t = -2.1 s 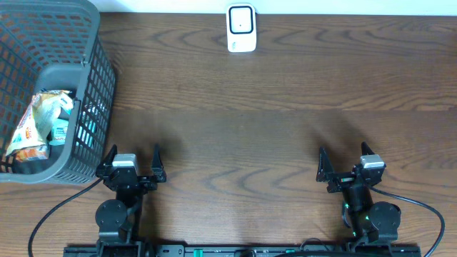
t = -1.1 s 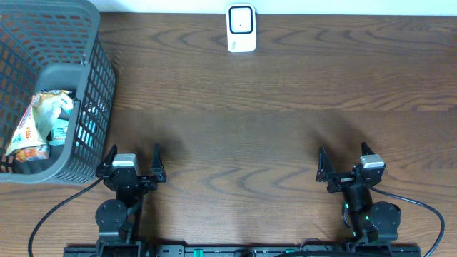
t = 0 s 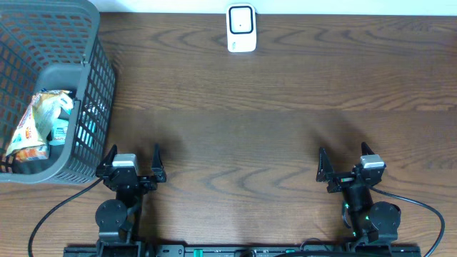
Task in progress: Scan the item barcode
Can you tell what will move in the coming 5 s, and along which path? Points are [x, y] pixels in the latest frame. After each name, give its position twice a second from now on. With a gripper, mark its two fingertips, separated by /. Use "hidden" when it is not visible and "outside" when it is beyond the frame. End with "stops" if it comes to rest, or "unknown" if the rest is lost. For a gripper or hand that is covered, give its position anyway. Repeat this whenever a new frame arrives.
yellow and white snack bag: [39, 121] [39, 121] [39, 121] [39, 121] [39, 121] hidden [39, 121] [39, 121] [39, 121] [39, 121] [39, 110]
robot's left gripper: [117, 146]/[155, 146] [117, 146]/[155, 146] [146, 143]/[178, 151] [136, 129]/[169, 149] [132, 68]/[173, 80] [101, 64]/[149, 71] [16, 51]/[74, 40] outside/[15, 59] outside/[40, 100] [11, 118]/[50, 112] [40, 120]/[42, 120]

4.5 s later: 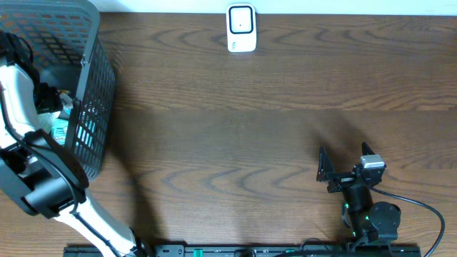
yellow and white snack bag: [39, 121] [39, 111] [44, 92] [57, 47] [128, 63] [199, 80] [256, 93] stops
robot's left gripper: [10, 118]/[50, 112] [40, 120]/[42, 120] [23, 65]/[25, 64] [43, 23]/[45, 22] [211, 56]/[213, 56] [207, 71]/[235, 67] [2, 82]/[40, 56] [22, 121]/[61, 90] [35, 142]/[67, 105] [35, 142]/[66, 105] [42, 134]/[71, 98]

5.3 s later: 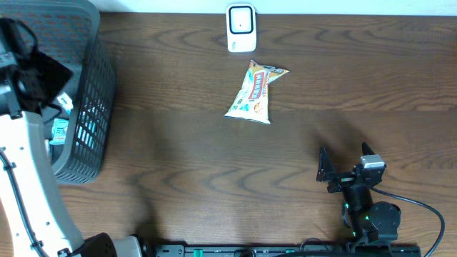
yellow and white snack bag: [256, 93] [256, 93] [256, 93] [256, 93] [256, 93] [256, 93] [256, 93] [257, 94] [257, 95] [262, 97] [268, 101]
light turquoise wipes packet: [72, 132] [72, 132] [72, 132] [72, 132] [72, 132] [51, 113] [41, 88] [129, 87] [218, 87] [247, 87] [236, 88]
robot's left gripper: [24, 112]/[53, 76] outside outside/[31, 86] [42, 133]/[65, 111] [66, 147]/[80, 123] [71, 136]/[73, 133] [3, 79]/[5, 74] [179, 50]/[183, 49] [238, 67]/[245, 67] [266, 86]/[278, 89] [226, 74]/[239, 75]

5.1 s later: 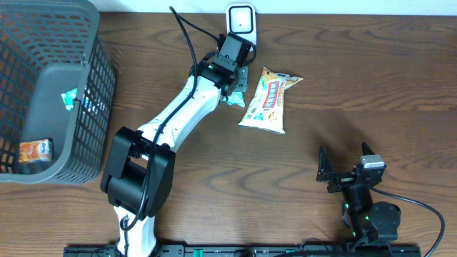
small orange tissue pack: [35, 151] [35, 151] [35, 151] hidden hidden hidden hidden hidden hidden [74, 41] [119, 57]
robot's left gripper: [223, 74]/[239, 76] [134, 29]/[173, 31] [11, 101]/[40, 71] [33, 118]/[58, 90] [33, 143]/[61, 120] [26, 148]/[41, 119] [32, 154]/[42, 134] [40, 156]/[44, 148] [41, 133]/[42, 130] [84, 52]/[87, 50] [215, 63]/[218, 63]

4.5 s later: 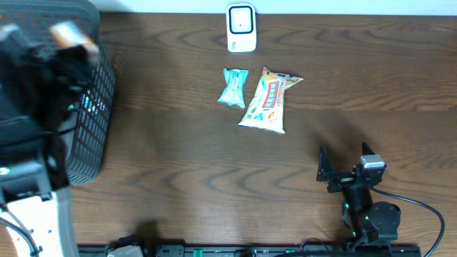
small orange tissue pack: [74, 41] [119, 57] [165, 72] [210, 87] stops
small teal tissue pack: [76, 99] [76, 99] [76, 99] [76, 99] [76, 99] [76, 99] hidden hidden hidden [176, 54] [200, 82]
robot's left gripper: [84, 52]/[87, 50] [215, 63]/[218, 63] [202, 80]/[209, 81] [171, 54]/[203, 56] [12, 85]/[40, 56] [41, 111]/[49, 80] [78, 104]/[85, 77] [75, 100]/[78, 92] [28, 64]/[29, 61] [146, 51]/[149, 49] [206, 83]/[212, 83]

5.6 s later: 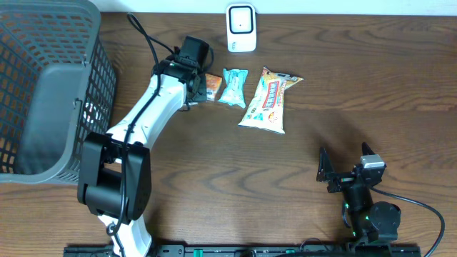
small teal tissue pack: [187, 96] [179, 99] stops
robot's left gripper: [181, 92]/[191, 91] [172, 81]/[196, 79] [32, 54]/[60, 28] [23, 96]/[40, 60] [48, 109]/[67, 79] [58, 107]/[77, 79] [79, 126]/[98, 100] [86, 129]/[103, 104] [74, 136]/[96, 112] [61, 137]/[87, 116] [64, 130]/[86, 112]

